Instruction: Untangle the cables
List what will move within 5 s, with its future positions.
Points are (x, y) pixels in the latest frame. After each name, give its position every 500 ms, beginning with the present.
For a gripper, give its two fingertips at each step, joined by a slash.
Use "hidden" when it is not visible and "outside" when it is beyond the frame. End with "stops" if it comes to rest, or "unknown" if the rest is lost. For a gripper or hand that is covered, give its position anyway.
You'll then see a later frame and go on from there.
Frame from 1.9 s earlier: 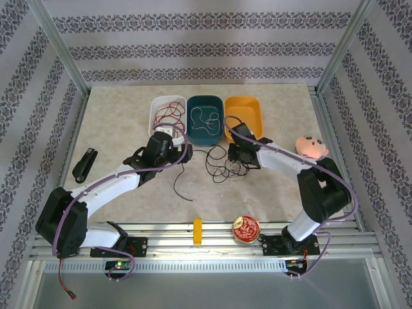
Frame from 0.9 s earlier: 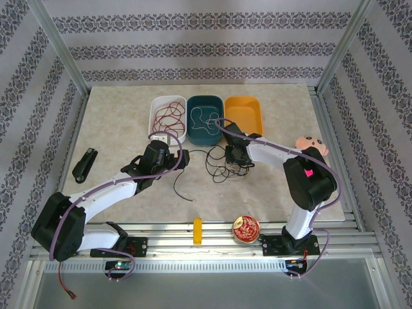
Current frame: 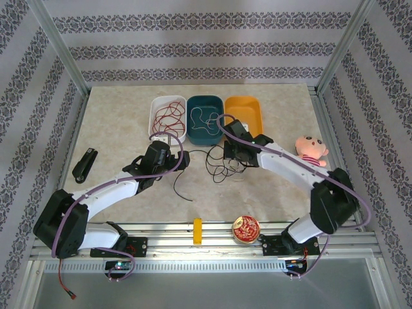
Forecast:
white cable: (233, 169) (229, 154) (232, 136) (222, 127) (213, 117) (209, 115) (208, 119) (206, 124) stops
robot's left gripper: (164, 156)/(185, 155) (165, 157)/(186, 155) (166, 157)/(187, 156) (167, 157)/(188, 156) (165, 154)/(186, 153) (153, 155)/(175, 152) (148, 156)/(170, 153) (147, 157)/(169, 154) (148, 158)/(170, 155) (149, 159)/(171, 157) (152, 161)/(174, 158)
robot's right gripper: (233, 150)/(233, 150) (236, 135)/(236, 135) (236, 114)/(236, 114) (243, 86)/(243, 86) (226, 78)/(226, 78) (210, 91)/(210, 91) (209, 97)/(209, 97) (204, 109)/(205, 109) (206, 110)/(211, 110) (220, 120)/(225, 120) (225, 137)/(233, 137)

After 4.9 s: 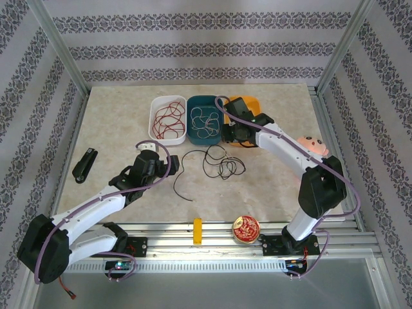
white cable: (222, 162) (222, 162) (222, 162) (222, 162) (222, 162) (222, 163) (222, 161) (222, 158) (219, 140) (215, 119) (213, 115)
robot's right gripper: (225, 135)/(232, 135) (225, 145)/(236, 144) (223, 148)/(232, 147) (223, 153)/(229, 152) (224, 157)/(229, 156) (226, 159)/(226, 159) (226, 151)/(226, 151) (225, 137)/(225, 137) (226, 117)/(226, 117) (226, 108)/(226, 108) (228, 99)/(228, 99)

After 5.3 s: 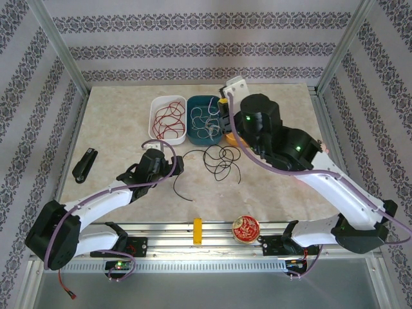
white cable: (213, 119) (198, 122) (199, 118) (206, 122) (208, 124) stops
black cable: (192, 167) (192, 167) (192, 167) (192, 167) (192, 167) (192, 167) (192, 167) (192, 167) (192, 167) (190, 166) (184, 163)
black cable: (224, 164) (224, 164) (224, 164) (224, 164) (224, 164) (224, 164) (224, 164) (224, 164) (224, 165) (228, 166) (239, 165)
black cable: (220, 159) (220, 159) (220, 159) (220, 159) (220, 159) (220, 159) (220, 159) (220, 159) (220, 160) (224, 161) (235, 161)
robot's left gripper: (157, 162)/(178, 160) (151, 159)/(173, 155) (145, 161)/(167, 157) (141, 161)/(163, 156) (141, 161)/(164, 157) (149, 166)/(171, 164) (160, 169)/(181, 168) (168, 172)/(183, 172) (174, 174)/(183, 174) (179, 175)/(182, 175) (170, 167)/(170, 167)
robot's right gripper: (223, 100)/(223, 100) (200, 102)/(200, 102) (202, 98)/(202, 98) (207, 103)/(207, 103) (205, 113)/(207, 113) (203, 122)/(208, 122) (217, 121)/(223, 120) (232, 149)/(239, 149) (227, 173)/(239, 173) (227, 179)/(230, 179) (247, 168)/(247, 168)

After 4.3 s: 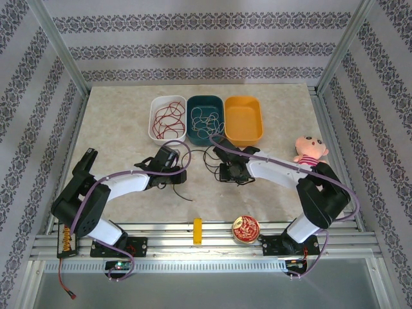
black cable: (192, 167) (186, 164) (181, 161) (178, 154) (185, 139) (212, 109) (226, 111) (239, 113) (243, 118) stops
black cable: (225, 166) (235, 165) (246, 164) (241, 166) stops
black cable: (220, 161) (231, 161) (243, 160) (238, 164) stops
robot's left gripper: (178, 175)/(184, 175) (174, 171)/(174, 170) (162, 168)/(162, 167) (163, 158)/(163, 158) (173, 140)/(173, 140) (200, 110)/(200, 110) (221, 103)/(221, 103) (233, 107)/(233, 107) (234, 115)/(241, 119) (235, 111)/(241, 114) (230, 108)/(236, 111)
robot's right gripper: (225, 177)/(234, 178) (242, 172)/(242, 172) (257, 160)/(257, 160) (245, 165)/(245, 165) (245, 170)/(245, 170) stops

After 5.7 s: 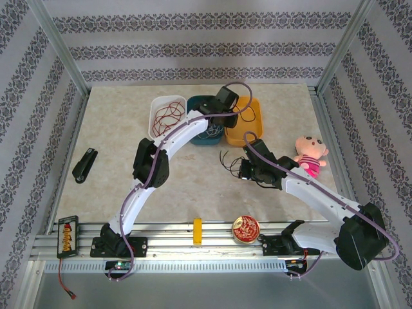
black cable: (241, 167) (241, 167) (241, 167) (241, 167) (241, 167) (241, 167) (241, 167) (241, 167) (243, 161) (239, 145) (232, 126)
black cable: (237, 165) (237, 165) (237, 165) (237, 165) (237, 165) (237, 165) (237, 165) (237, 165) (241, 167) (231, 165) (214, 157)
robot's left gripper: (223, 118)/(231, 120) (223, 124)/(229, 125) (224, 123)/(230, 125) (225, 124)/(230, 125) (226, 123)/(231, 124) (230, 125)/(230, 125) (235, 129)/(235, 129) (234, 122)/(242, 125) (231, 99)/(242, 103) (193, 114)/(206, 118) (191, 149)/(202, 159)
robot's right gripper: (245, 170)/(245, 170) (245, 169)/(245, 169) (245, 169)/(245, 169) (245, 169)/(245, 169) (245, 169)/(245, 169) (246, 169)/(246, 169) (245, 169)/(245, 169) (245, 168)/(245, 168) (245, 163)/(245, 163) (243, 142)/(243, 142) (230, 130)/(230, 130)

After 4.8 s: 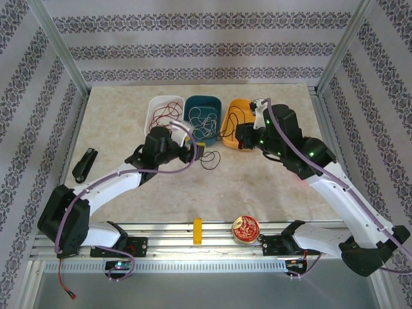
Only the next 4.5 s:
black cable: (231, 129) (234, 121) (240, 113) (247, 113) (247, 119) (244, 122) (243, 123) stops
black cable: (210, 158) (220, 154) stops
robot's left gripper: (191, 135)/(204, 144) (190, 148)/(201, 157) (199, 152)/(209, 161) (212, 159)/(220, 168) (212, 164)/(218, 171) (206, 161)/(213, 168) (205, 161)/(212, 168) (203, 161)/(212, 168) (191, 150)/(209, 162) (171, 151)/(193, 157)
robot's right gripper: (236, 129)/(236, 129) (228, 122)/(228, 122) (252, 115)/(252, 115) (256, 112)/(256, 112) (252, 117)/(252, 117) (240, 112)/(240, 112) (235, 118)/(235, 118) (236, 119)/(243, 120) (236, 139)/(247, 139) (226, 161)/(237, 162)

